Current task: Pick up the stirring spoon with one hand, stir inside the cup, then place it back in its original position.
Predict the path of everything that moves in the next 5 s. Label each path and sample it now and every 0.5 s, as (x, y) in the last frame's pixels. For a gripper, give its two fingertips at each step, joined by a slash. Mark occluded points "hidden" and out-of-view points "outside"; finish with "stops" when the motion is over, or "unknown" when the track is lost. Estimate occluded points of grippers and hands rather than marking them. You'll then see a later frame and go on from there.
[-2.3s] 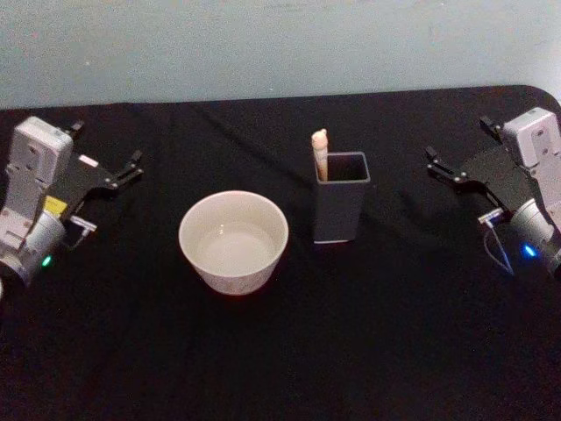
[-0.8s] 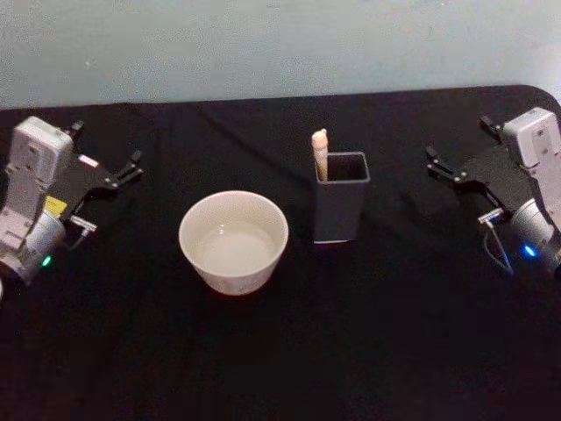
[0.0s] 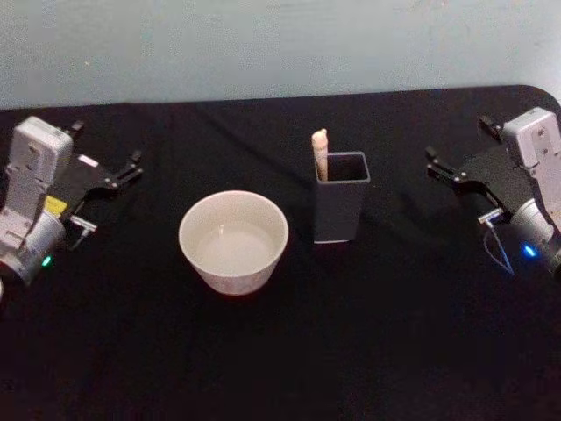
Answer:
metal spoon with cream handle: (323, 180) (323, 180) (323, 180) (323, 180) (323, 180) (323, 180) (323, 180) (323, 180) (323, 180) (323, 179) (329, 148)
robot's right gripper: (432, 148)/(483, 119) (423, 129)/(475, 102) (378, 136)/(425, 105) (336, 167)/(377, 132) (305, 164)/(346, 130) (294, 161)/(335, 129) (292, 161)/(333, 128) (294, 158)/(330, 129) (303, 151)/(321, 136) (309, 147)/(318, 141) (318, 120)/(327, 113)

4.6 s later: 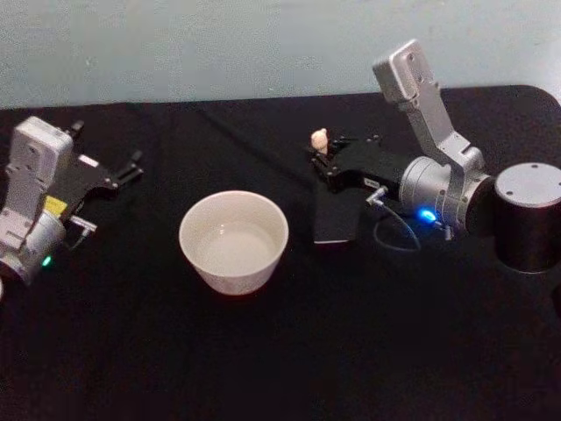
metal spoon with cream handle: (323, 179) (331, 140) (334, 104) (314, 100) (272, 137) (240, 172) (232, 190) (231, 199) (240, 202) (240, 211) (237, 223)
robot's right gripper: (310, 147)/(318, 140) (321, 109)/(330, 102) (333, 57)/(343, 51) (307, 43)/(318, 37) (255, 93)/(265, 85) (232, 140)/(241, 132) (223, 159)/(232, 150) (221, 172)/(229, 163) (230, 172)/(238, 164) (240, 178)/(249, 169) (237, 194)/(245, 184)

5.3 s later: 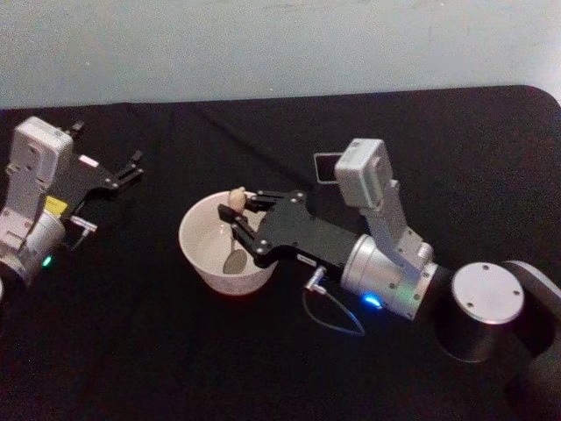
metal spoon with cream handle: (235, 231) (229, 215) (238, 202) (250, 209) (252, 224) (233, 226) (225, 215) (237, 201) (252, 203) (245, 221) (230, 225)
robot's right gripper: (223, 204)/(231, 194) (214, 184)/(223, 174) (228, 171)/(237, 162) (244, 176)/(253, 168) (241, 192)/(250, 183) (219, 202)/(227, 193) (210, 183)/(219, 174) (227, 168)/(236, 160) (245, 171)/(254, 163) (237, 193)/(246, 184) (217, 199)/(225, 189)

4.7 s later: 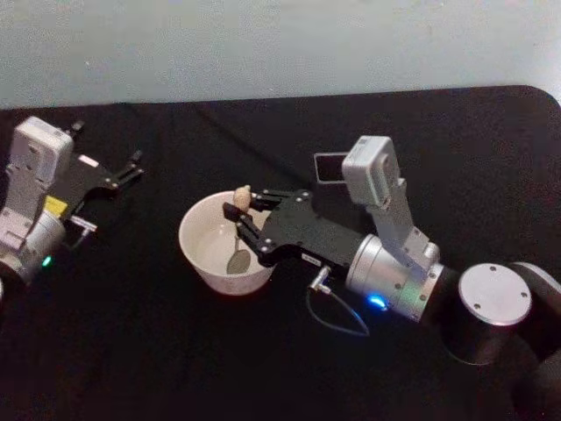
metal spoon with cream handle: (239, 230) (224, 221) (234, 201) (243, 181) (263, 162) (300, 146) (336, 129) (355, 127) (347, 154) (342, 172) (341, 177)
robot's right gripper: (228, 202)/(237, 192) (212, 190)/(221, 181) (220, 171)/(229, 163) (237, 159)/(246, 151) (252, 111)/(263, 103) (309, 59)/(320, 51) (358, 69)/(369, 61) (357, 86)/(368, 79) (346, 122)/(356, 116) (339, 139)/(349, 133) (336, 147)/(346, 141)

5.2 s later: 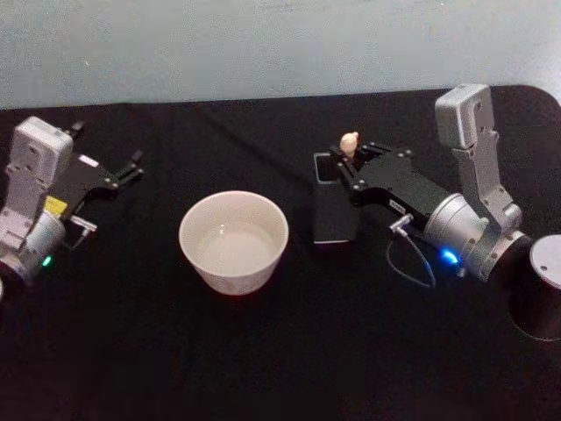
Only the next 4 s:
metal spoon with cream handle: (340, 179) (330, 188) (328, 190) stops
robot's right gripper: (337, 146)/(346, 140) (326, 150)/(354, 132) (317, 156)/(365, 127) (329, 118)/(379, 92) (383, 89)/(438, 72) (385, 141)/(436, 124) (385, 148)/(435, 130) stops

